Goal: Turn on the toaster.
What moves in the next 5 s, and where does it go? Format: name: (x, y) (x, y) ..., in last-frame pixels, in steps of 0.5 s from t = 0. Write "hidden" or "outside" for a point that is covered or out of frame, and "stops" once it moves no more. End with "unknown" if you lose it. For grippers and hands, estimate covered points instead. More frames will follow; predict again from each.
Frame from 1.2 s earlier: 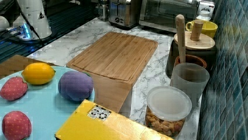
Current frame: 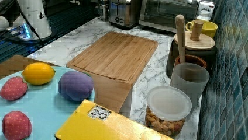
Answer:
black toaster lever: (117, 3) (117, 3) (117, 3) (117, 3) (117, 3) (117, 3) (117, 3) (117, 3) (117, 6) (117, 9) (117, 12)

